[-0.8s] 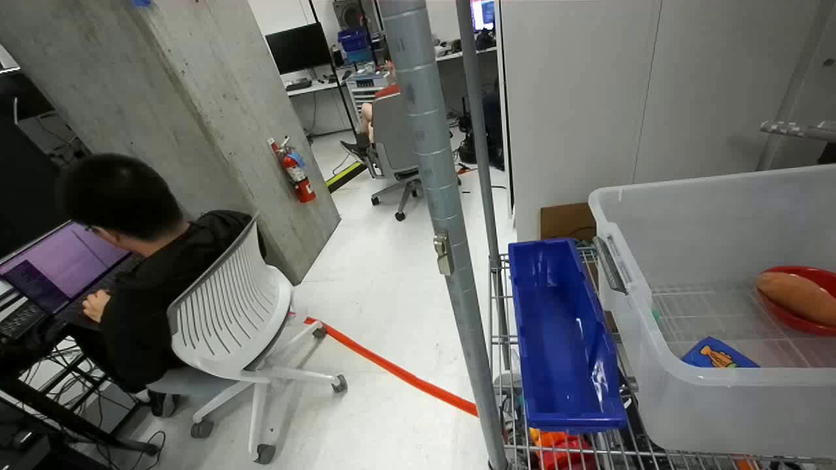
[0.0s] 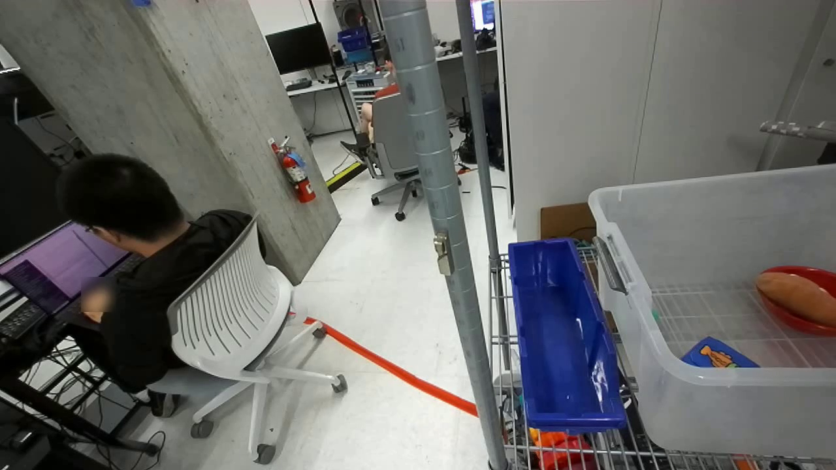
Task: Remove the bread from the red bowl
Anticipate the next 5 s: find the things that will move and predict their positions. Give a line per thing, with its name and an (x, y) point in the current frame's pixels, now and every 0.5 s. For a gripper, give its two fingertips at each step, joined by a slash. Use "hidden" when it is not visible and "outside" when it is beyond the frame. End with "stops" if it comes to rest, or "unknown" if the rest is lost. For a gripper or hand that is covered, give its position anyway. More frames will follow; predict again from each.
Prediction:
brown bread loaf: (801, 299) (801, 299) (801, 299) (801, 299) (801, 299) (801, 299) (801, 299) (804, 296) (809, 292) (819, 280) (742, 266)
gripper: outside outside outside outside outside/(800, 242) outside/(784, 256) outside/(779, 273) (823, 298)/(786, 289) (802, 301)/(798, 300) (820, 268)/(816, 267) (735, 257)/(732, 256)

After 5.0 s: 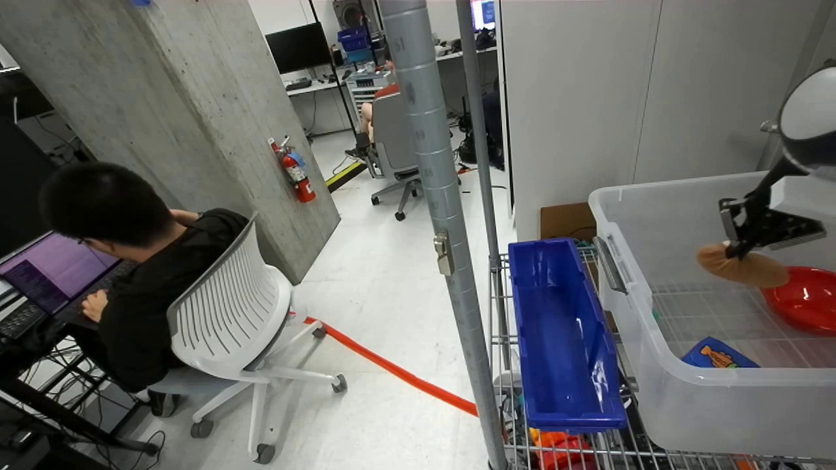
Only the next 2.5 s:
brown bread loaf: (742, 266) (698, 313) (730, 322) (750, 330) stops
gripper: (735, 257)/(732, 256) (692, 305)/(689, 304) (723, 305)/(720, 304) (738, 332)/(735, 332) (737, 332)/(712, 325) (770, 317)/(708, 306)

